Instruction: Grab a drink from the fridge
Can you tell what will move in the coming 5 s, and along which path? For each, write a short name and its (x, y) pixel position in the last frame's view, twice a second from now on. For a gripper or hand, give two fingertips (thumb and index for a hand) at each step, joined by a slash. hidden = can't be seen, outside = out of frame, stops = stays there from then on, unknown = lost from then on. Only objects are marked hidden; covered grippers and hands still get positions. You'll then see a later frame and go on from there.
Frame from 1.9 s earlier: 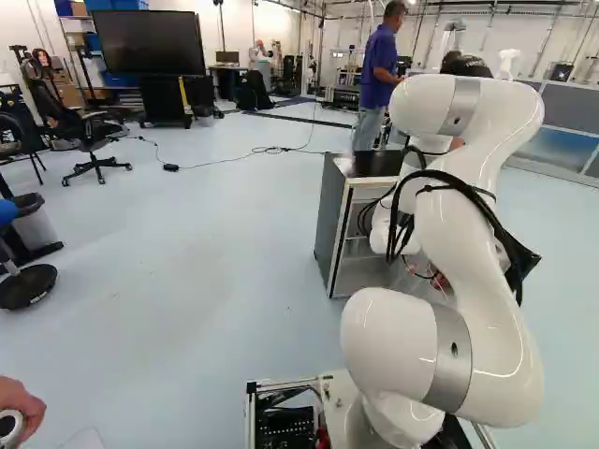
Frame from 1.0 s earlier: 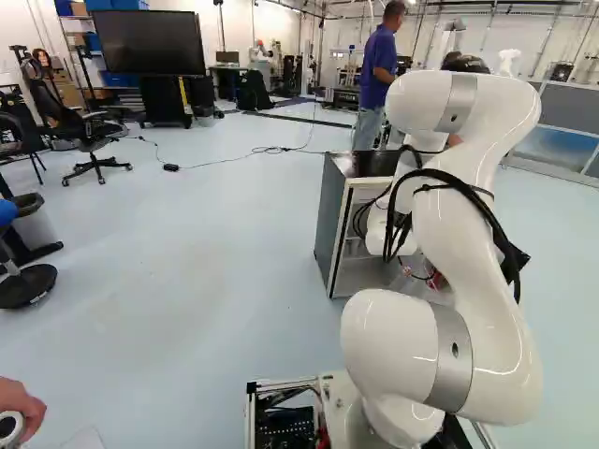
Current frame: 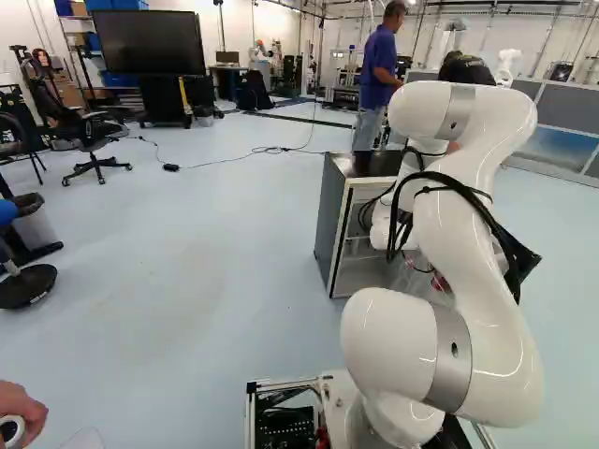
red soda can: (443, 280) (437, 279) (429, 276) (419, 271) (411, 266) (404, 263) (405, 263) (405, 262) hidden hidden hidden
black mini fridge door: (470, 266) (465, 266) (457, 265) (446, 263) (437, 262) (429, 260) (429, 260) (431, 260) stops
human hand: (2, 427)/(23, 445) (2, 427)/(24, 446) (2, 428)/(24, 446) (2, 428)/(24, 447) (2, 428)/(24, 447) (2, 428)/(24, 447) (2, 430)/(24, 447) (2, 431)/(24, 447) (2, 432)/(24, 447) (0, 426)/(1, 438) outside
robot's right gripper: (472, 233)/(484, 243) (464, 230)/(475, 240) (451, 226)/(462, 235) (438, 222)/(449, 230) (426, 218)/(437, 226) (421, 217)/(432, 224) (421, 217)/(432, 224) (419, 212)/(430, 219) (414, 211)/(426, 218) (413, 207)/(425, 214) (412, 197)/(424, 205)

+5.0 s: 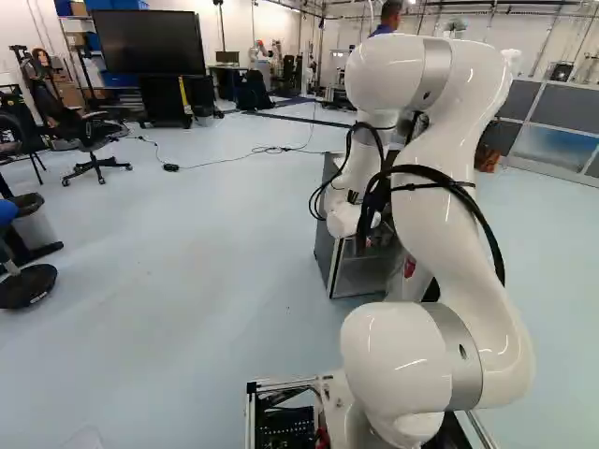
robot's right gripper: (412, 197)/(424, 205) (406, 184)/(418, 192) (399, 175)/(411, 182) (389, 170)/(401, 176) (376, 165)/(388, 170) (365, 159)/(377, 164) (352, 156)/(364, 158) (357, 154)/(369, 156) (365, 156)/(377, 158) (365, 156)/(378, 158) (356, 155)/(387, 161)

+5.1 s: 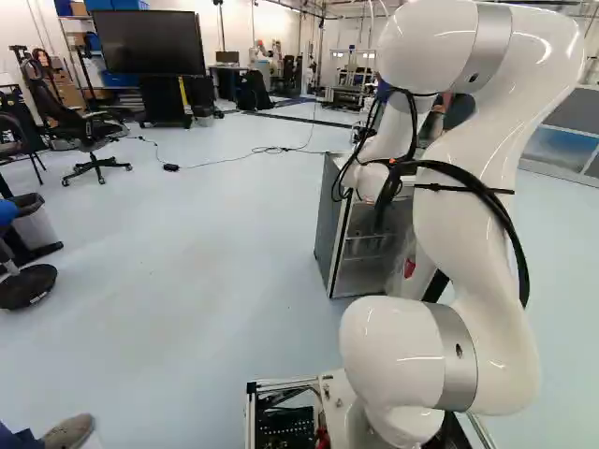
robot's right gripper: (356, 154)/(389, 160) (363, 150)/(398, 157) (377, 144)/(414, 152) (394, 138)/(434, 148) (411, 144)/(451, 156) (425, 152)/(466, 168) (439, 160)/(478, 180) (450, 167)/(488, 191) (458, 175)/(493, 204) (470, 183)/(505, 214) (486, 195)/(520, 227)

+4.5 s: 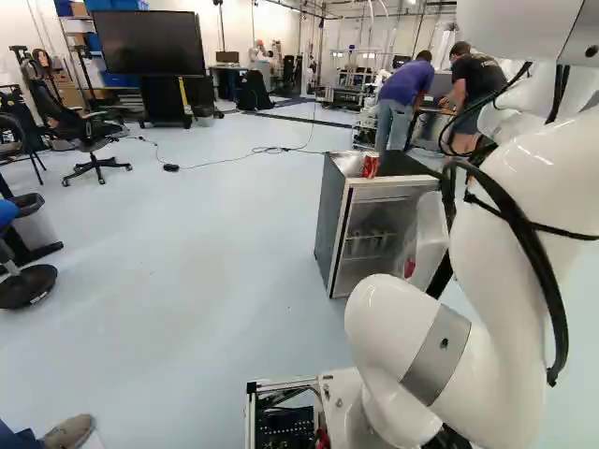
black mini fridge door: (434, 260) (434, 260) (434, 260) (434, 260) (434, 260) (434, 260) (419, 260) (405, 259) (397, 257) (393, 256) (392, 255)
robot's right gripper: (470, 183)/(505, 214) (486, 195)/(520, 227) (483, 205)/(516, 237) (478, 214)/(511, 246) (472, 224)/(505, 255) (462, 232)/(497, 263) (449, 234)/(486, 264) (435, 235)/(474, 263) (426, 231)/(465, 257) (418, 228)/(457, 253) (409, 224)/(449, 246)

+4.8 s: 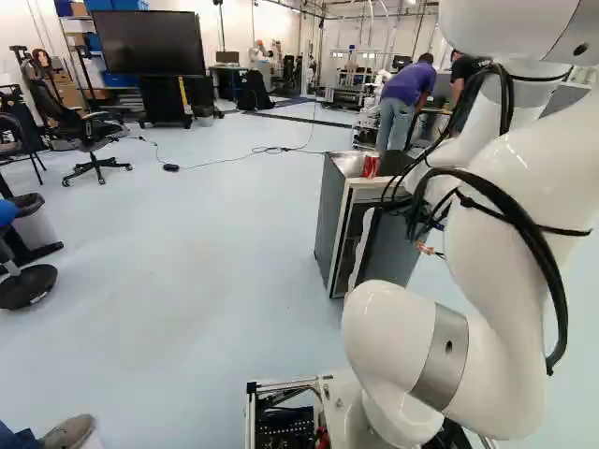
black mini fridge door: (392, 255) (391, 255) (390, 254) (386, 250) (384, 246) stops
robot's right gripper: (412, 227)/(451, 250) (405, 219)/(445, 240) (390, 217)/(429, 236) (376, 210)/(413, 226) (365, 203)/(400, 217) (358, 197)/(392, 209) (359, 200)/(393, 212) (361, 201)/(397, 214) (359, 186)/(395, 197) (357, 167)/(393, 176) (352, 160)/(387, 167)

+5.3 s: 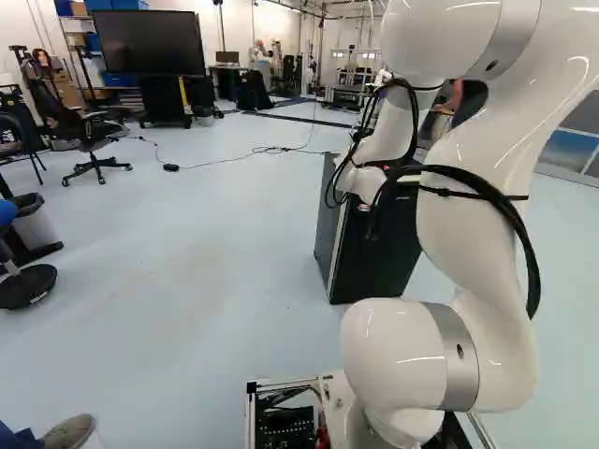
robot's right gripper: (350, 161)/(383, 168) (349, 159)/(380, 165) (351, 158)/(380, 164) (360, 156)/(372, 158) (362, 148)/(374, 150) (363, 142)/(375, 144) (360, 143)/(372, 145) (353, 147)/(365, 149) (342, 156)/(355, 158) (331, 173)/(345, 174) (325, 188)/(339, 188)

